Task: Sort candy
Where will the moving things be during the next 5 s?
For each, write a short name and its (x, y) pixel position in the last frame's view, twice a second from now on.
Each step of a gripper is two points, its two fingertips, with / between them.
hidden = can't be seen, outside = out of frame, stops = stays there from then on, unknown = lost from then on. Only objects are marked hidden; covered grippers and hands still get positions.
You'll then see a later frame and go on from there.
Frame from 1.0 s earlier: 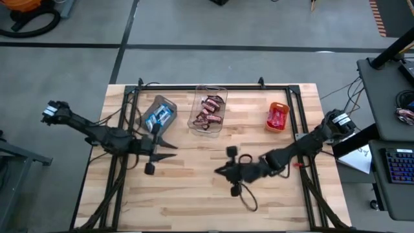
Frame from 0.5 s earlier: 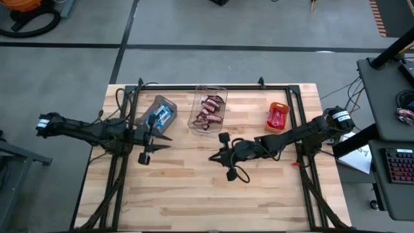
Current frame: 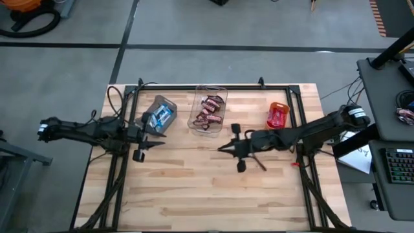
robot's right gripper: (216, 150)/(216, 150) (236, 138)/(236, 138) (255, 134)/(255, 134) (264, 134)/(264, 134) (263, 126)/(263, 126) (263, 126)/(263, 126) (262, 127)/(262, 127) (261, 134)/(261, 134) stops

